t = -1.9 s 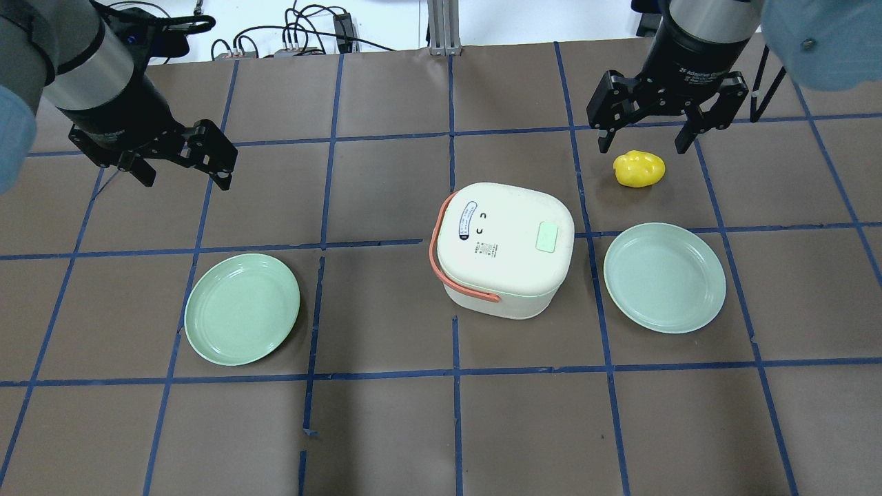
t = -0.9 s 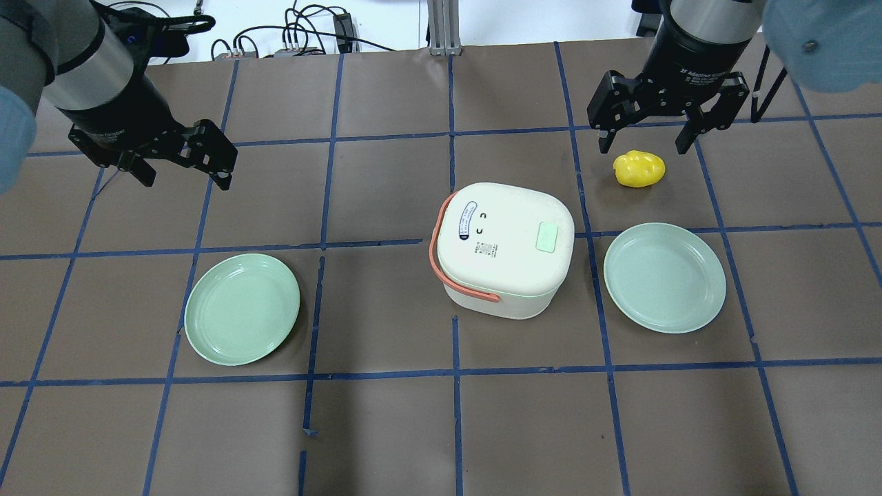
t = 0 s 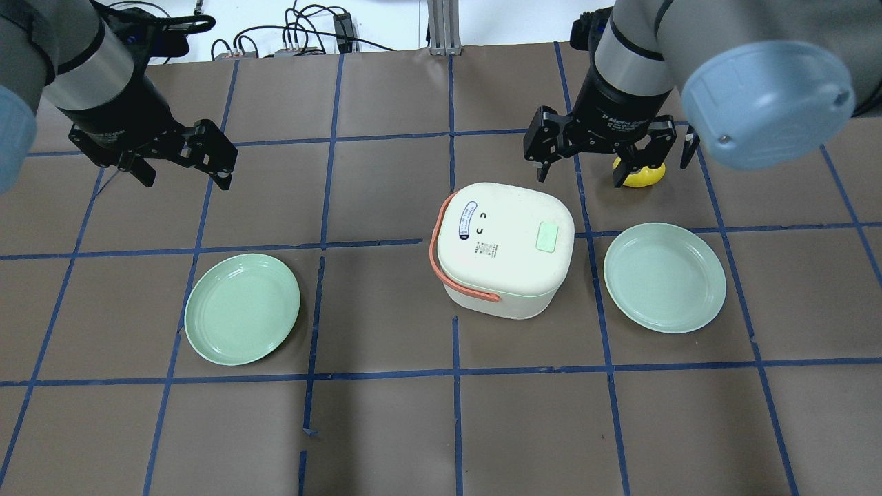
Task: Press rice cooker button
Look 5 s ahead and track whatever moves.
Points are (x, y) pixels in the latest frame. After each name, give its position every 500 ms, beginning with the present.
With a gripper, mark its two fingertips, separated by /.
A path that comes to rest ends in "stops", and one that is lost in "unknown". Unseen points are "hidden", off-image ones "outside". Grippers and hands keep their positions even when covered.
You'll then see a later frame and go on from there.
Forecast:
robot's right gripper: (544, 176)/(613, 181) (542, 192)/(589, 196) (556, 211)/(562, 211) (554, 210)/(560, 211) (559, 186)/(569, 186) (570, 138)/(620, 138) (593, 130)/(664, 130) (581, 144)/(651, 146) (531, 172)/(598, 177) (541, 208)/(574, 211) (547, 227)/(553, 227)

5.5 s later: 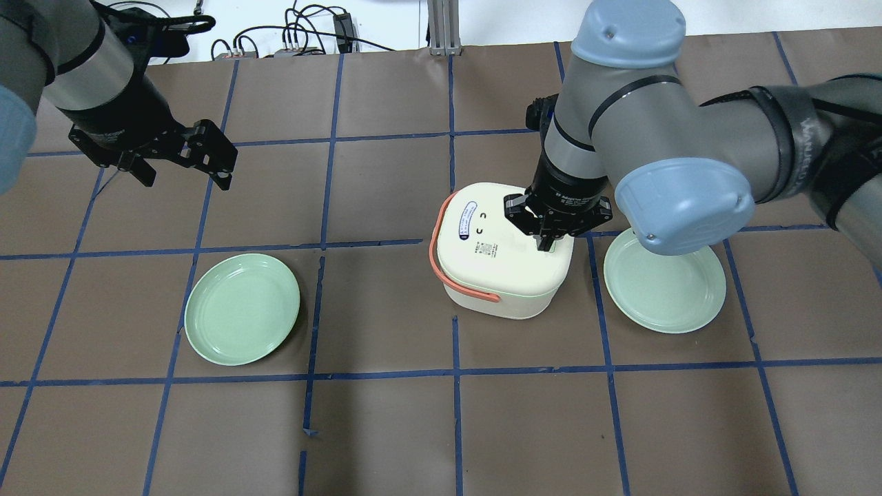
white rice cooker lid: (506, 238) (506, 238) (506, 238) (506, 238) (506, 238) (506, 238) (506, 238) (506, 238) (504, 230) (502, 221) (468, 199)
robot's right gripper: (541, 242)/(545, 242) (545, 243)/(548, 243) (543, 238)/(547, 238) (544, 238)/(548, 238) (545, 238)/(549, 238) (545, 240)/(549, 240) (546, 245)/(549, 245) (546, 245)/(549, 245) (547, 242)/(550, 242) (552, 198)/(564, 198) (569, 147)/(613, 148)

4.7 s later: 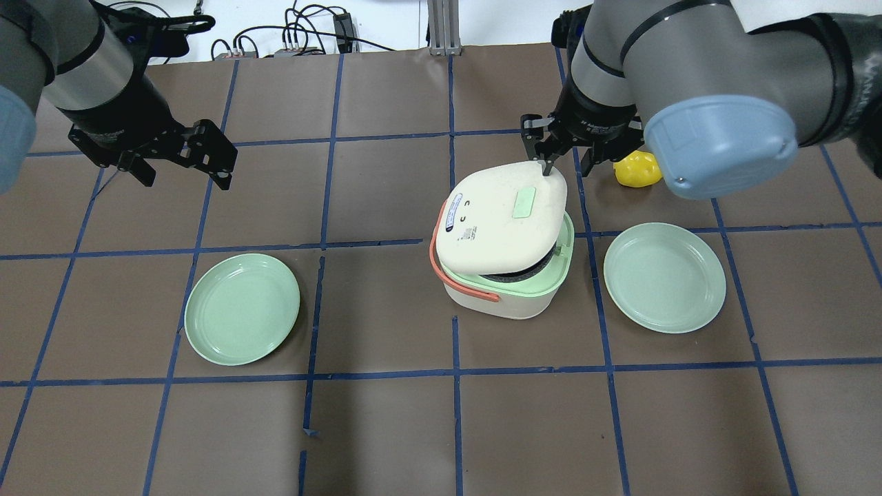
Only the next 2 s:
white rice cooker lid: (502, 218) (454, 191) stops
robot's right gripper: (550, 170)/(580, 170) (583, 141)/(631, 141) (585, 142)/(655, 142) (590, 158)/(662, 158) (588, 162)/(659, 162)

